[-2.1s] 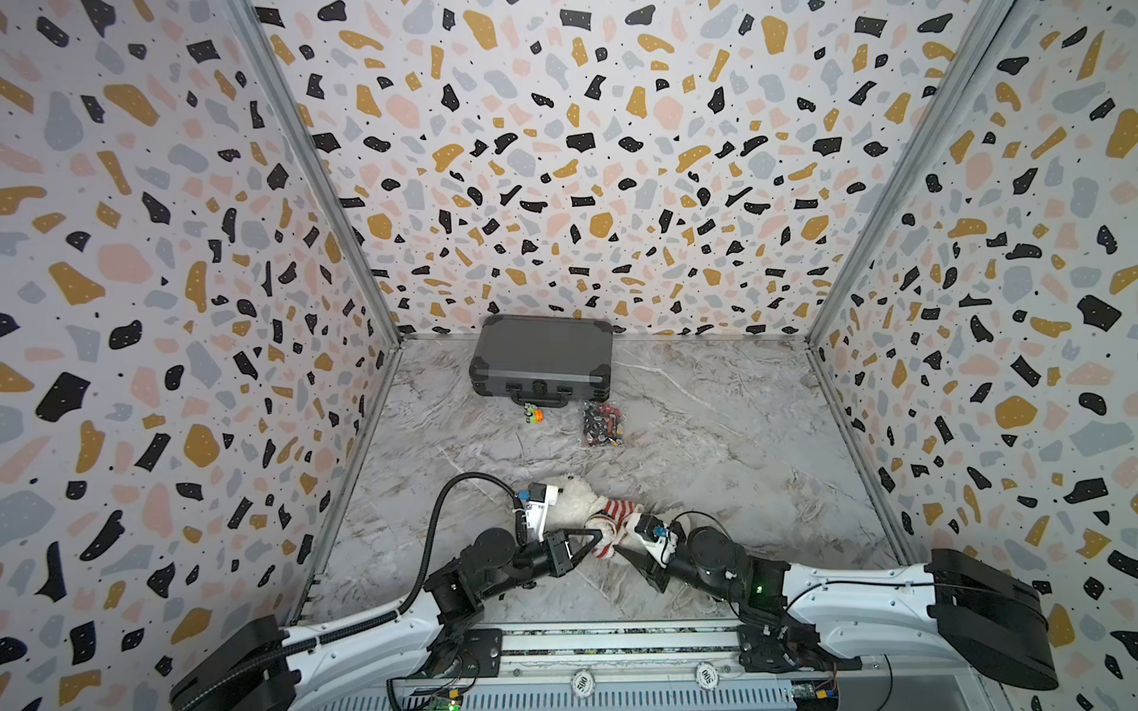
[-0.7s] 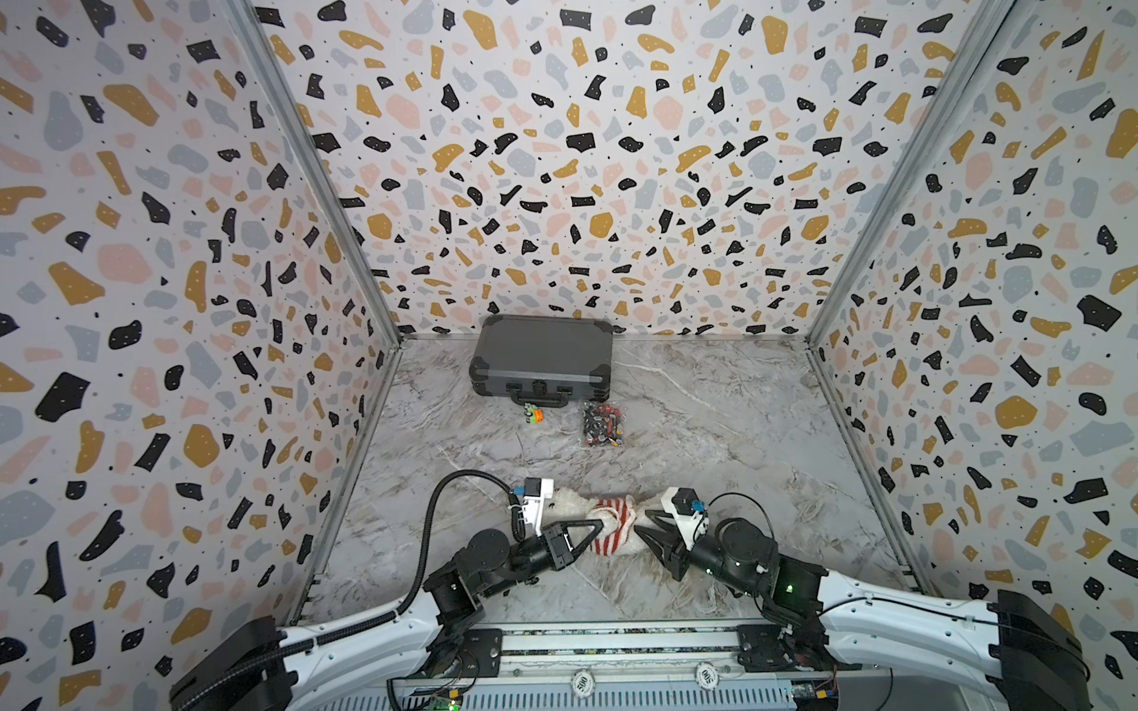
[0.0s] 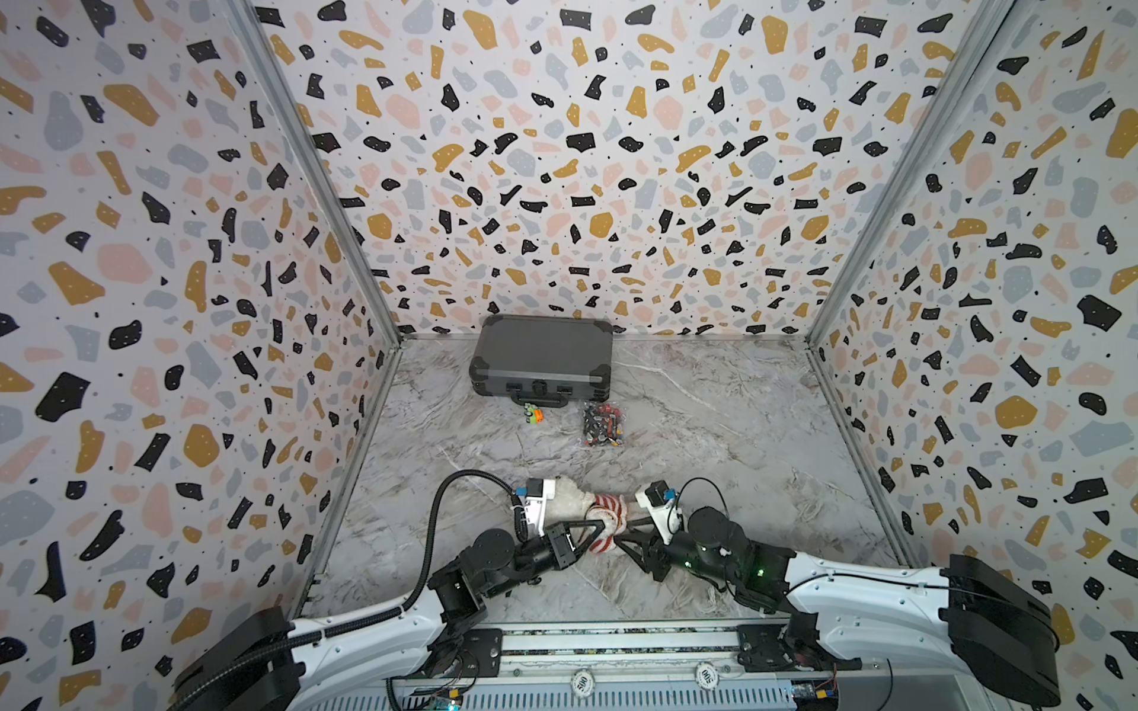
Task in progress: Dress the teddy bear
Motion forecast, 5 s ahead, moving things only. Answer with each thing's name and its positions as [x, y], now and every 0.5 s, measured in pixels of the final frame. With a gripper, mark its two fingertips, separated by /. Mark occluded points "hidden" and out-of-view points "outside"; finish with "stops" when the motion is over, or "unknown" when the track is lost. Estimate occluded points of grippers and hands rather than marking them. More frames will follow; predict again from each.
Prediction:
robot's left gripper: [604, 526]/[605, 526] [604, 524]/[604, 524] [593, 524]/[594, 524] [593, 528]/[594, 528] [595, 527]/[595, 527] [599, 542]/[600, 542] [600, 551]/[600, 551] [577, 556]/[583, 557] [570, 538]/[591, 540] [568, 527]/[590, 530] [571, 502]/[595, 508]
robot's right gripper: [614, 539]/[623, 528] [622, 524]/[623, 524] [647, 514]/[647, 514] [635, 524]/[635, 523] [651, 517]/[651, 517] [655, 515]/[655, 515] [652, 522]/[663, 509] [632, 489]/[645, 478] [627, 514]/[638, 505] [647, 498]/[659, 490] [637, 522]/[647, 515]

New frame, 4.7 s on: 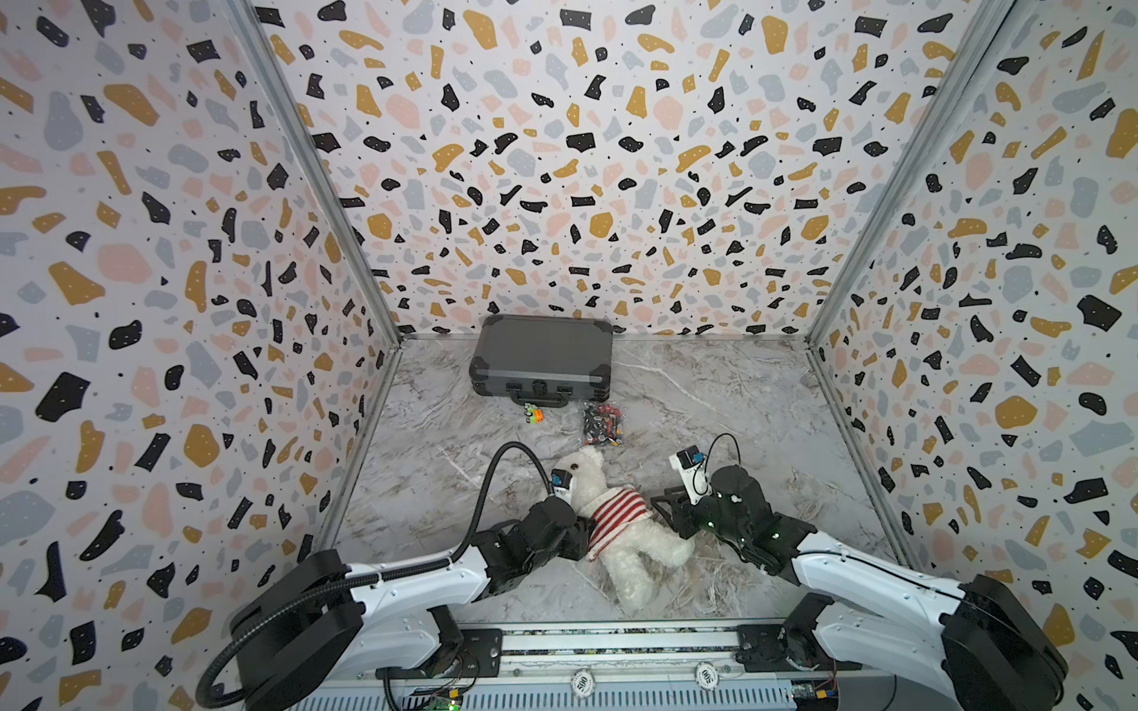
white teddy bear: [617, 526] [610, 521] [608, 523] [604, 522] [592, 521] [590, 521] [589, 521] [582, 521] stops
red and white striped sweater: [615, 519] [610, 515] [615, 519] [611, 517] [601, 514] [597, 514] [597, 514] [590, 516] stops
robot's left gripper: [571, 518]/[594, 522] [565, 499]/[591, 506] [591, 502]/[618, 511] [593, 513]/[593, 513] [583, 512]/[583, 512] [580, 512]/[580, 512] [581, 513]/[581, 513] [578, 514]/[578, 514] [570, 512]/[580, 514] [556, 514]/[582, 516] [570, 514]/[585, 515]
robot's right gripper: [651, 501]/[663, 494] [626, 530]/[635, 522] [640, 516]/[647, 509] [658, 520]/[665, 516] [635, 511]/[641, 508] [625, 508]/[630, 504] [621, 503]/[625, 500] [599, 520]/[604, 514] stops

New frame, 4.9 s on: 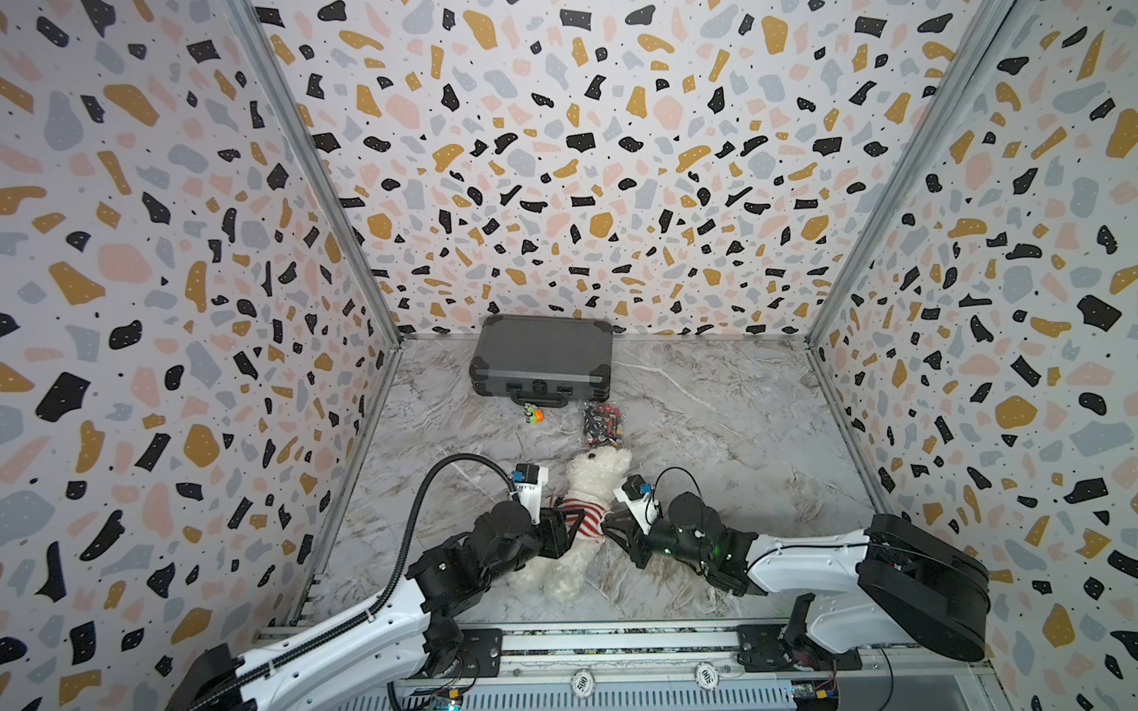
robot's right gripper: [599, 526]/[603, 521] [602, 523]/[605, 518] [600, 514]/[604, 509] [590, 512]/[596, 503] [584, 510]/[591, 500] [582, 511]/[587, 503] [590, 521]/[590, 521] [596, 524]/[596, 524] [598, 526]/[604, 517] [599, 530]/[599, 530] [594, 534]/[596, 530]

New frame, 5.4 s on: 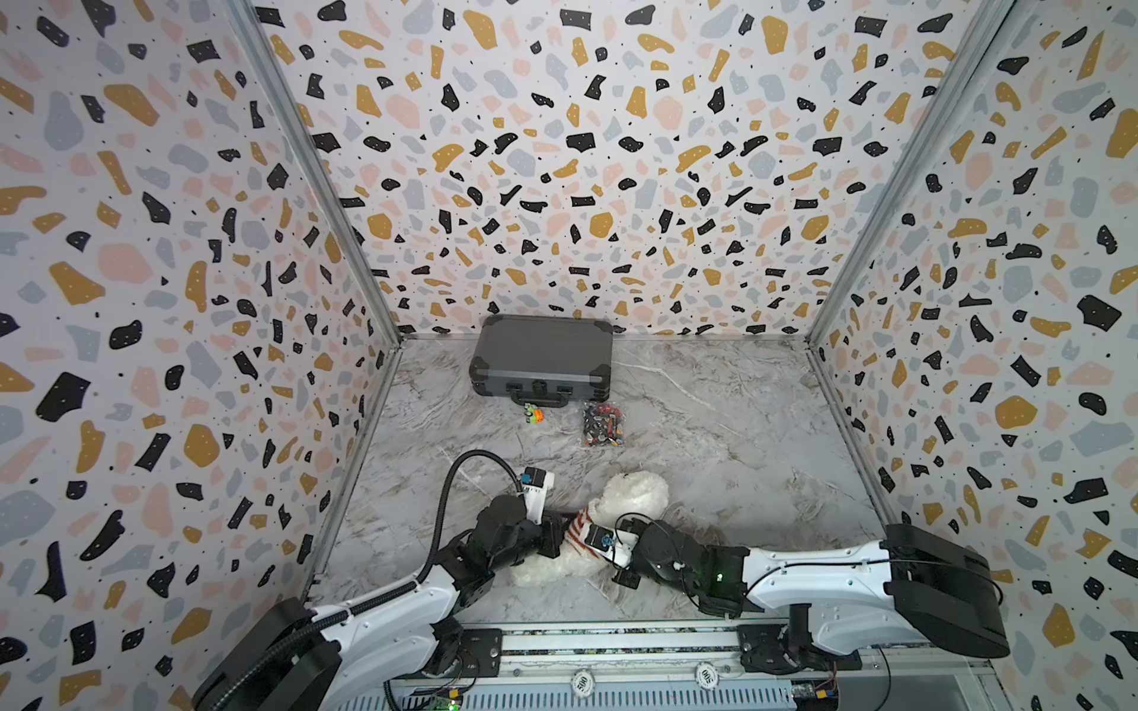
robot's left gripper: [577, 518]/[577, 518] [576, 518]/[576, 518] [576, 518]/[576, 518] [577, 509]/[577, 509] [577, 509]/[591, 513] [580, 520]/[594, 520] [577, 520]/[596, 518] [582, 527]/[605, 524] [596, 513]/[597, 513] [601, 511]/[601, 511] [584, 518]/[584, 518]
robot's right gripper: [588, 541]/[590, 536] [582, 523]/[587, 512] [584, 511]/[585, 509] [612, 525]/[612, 525] [613, 522]/[613, 522] [612, 526]/[612, 526] [616, 528]/[616, 528] [617, 529]/[617, 528] [624, 534]/[624, 534] stops

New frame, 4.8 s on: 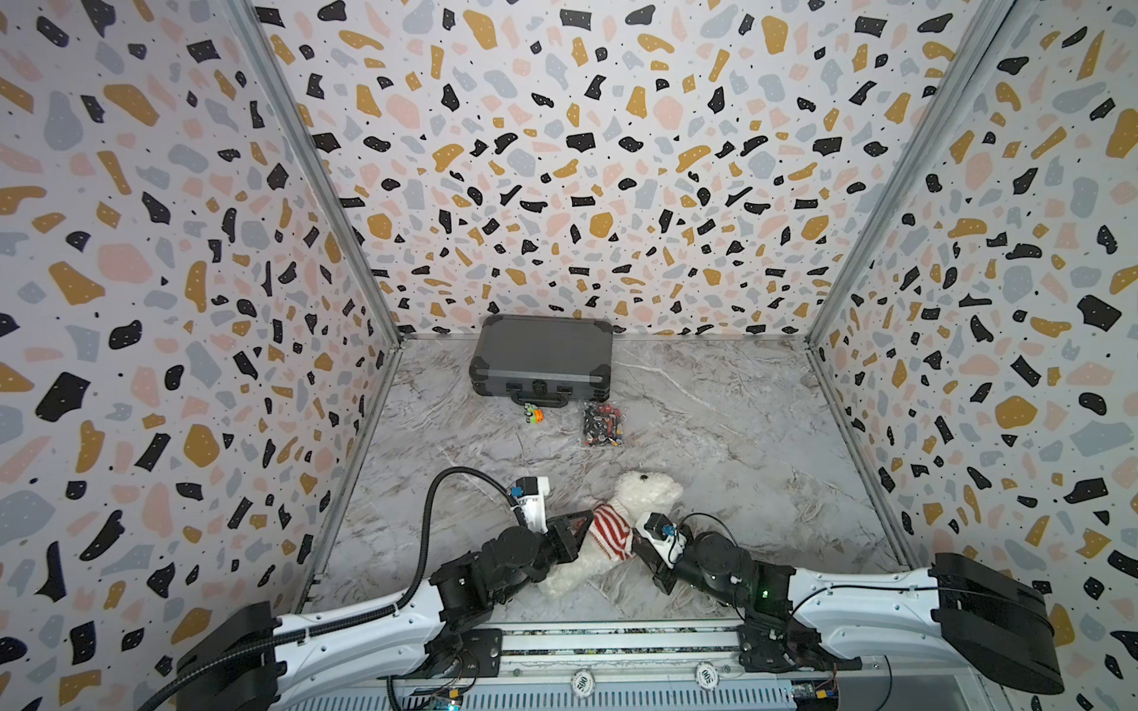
white teddy bear: [610, 531] [606, 531] [608, 531] [610, 531] [612, 534] [614, 540] [613, 551] [609, 562] [610, 567] [610, 568] [613, 555]
red and white striped sweater: [610, 530] [603, 531] [606, 530] [610, 531] [613, 536] [615, 544] [618, 552] [615, 564] [615, 568] [614, 566] [617, 547]
robot's left gripper: [592, 514]/[592, 514] [585, 522]/[585, 522] [601, 527]/[601, 527] [613, 529]/[613, 529] [619, 536]/[619, 536] [619, 543]/[619, 543] [609, 530]/[609, 530] [612, 545]/[612, 545] [618, 549]/[618, 549] [612, 547]/[612, 547] [589, 519]/[589, 519]
robot's right gripper: [627, 539]/[633, 531] [628, 542]/[630, 538] [622, 541]/[626, 536] [616, 544]/[623, 531] [616, 544]/[625, 530] [618, 543]/[618, 543] [619, 553]/[619, 552] [603, 548]/[607, 541] [606, 556]/[612, 540] [600, 554]/[601, 552] [612, 541]/[612, 540]

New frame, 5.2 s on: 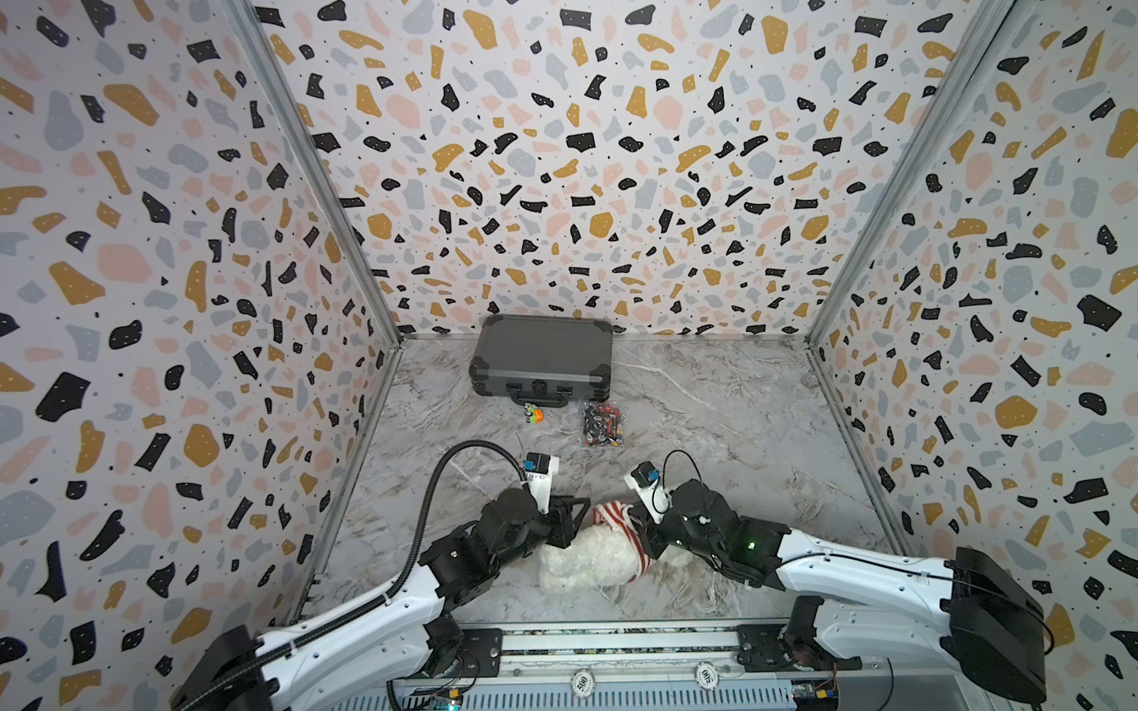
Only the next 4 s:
white teddy bear: [615, 544] [629, 535] [632, 536] [638, 539] [640, 543] [639, 548] stops
robot's left gripper: [576, 500]/[591, 503] [601, 503]/[623, 511] [612, 503]/[624, 506] [616, 505]/[617, 505] [614, 515]/[614, 515] [602, 523]/[602, 523] [606, 523]/[606, 523] stops

